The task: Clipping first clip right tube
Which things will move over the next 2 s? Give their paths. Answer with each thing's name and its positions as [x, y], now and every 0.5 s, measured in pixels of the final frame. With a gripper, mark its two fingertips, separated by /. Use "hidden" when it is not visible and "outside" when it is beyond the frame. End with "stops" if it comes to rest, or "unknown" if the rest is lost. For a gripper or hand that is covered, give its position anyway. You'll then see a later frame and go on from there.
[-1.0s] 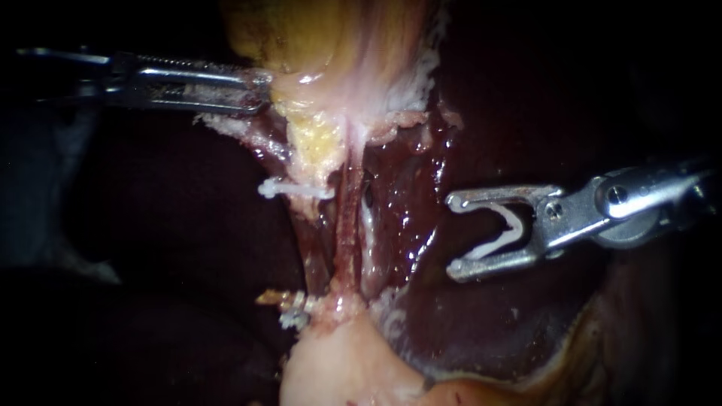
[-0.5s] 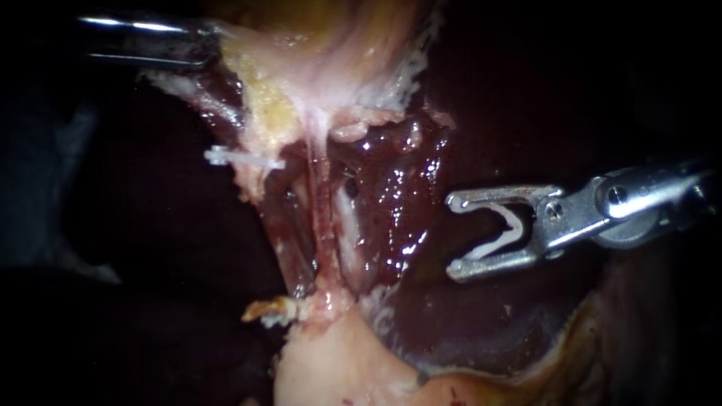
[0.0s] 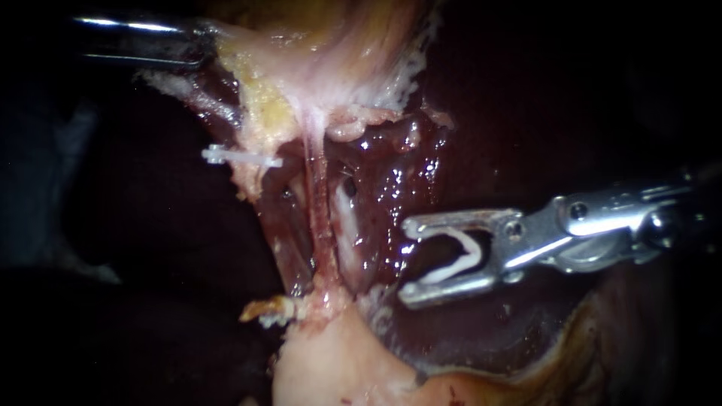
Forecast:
white surgical clip: [449, 256] [382, 263] [332, 268] [318, 290] [312, 310]
reddish tissue tube: [320, 206] [322, 208] [322, 208] [315, 214] [310, 227]
right gripper: [404, 226]/[400, 297] [344, 239]/[340, 298] [293, 248]/[290, 303] [278, 268]/[273, 325] [267, 290]/[266, 347]

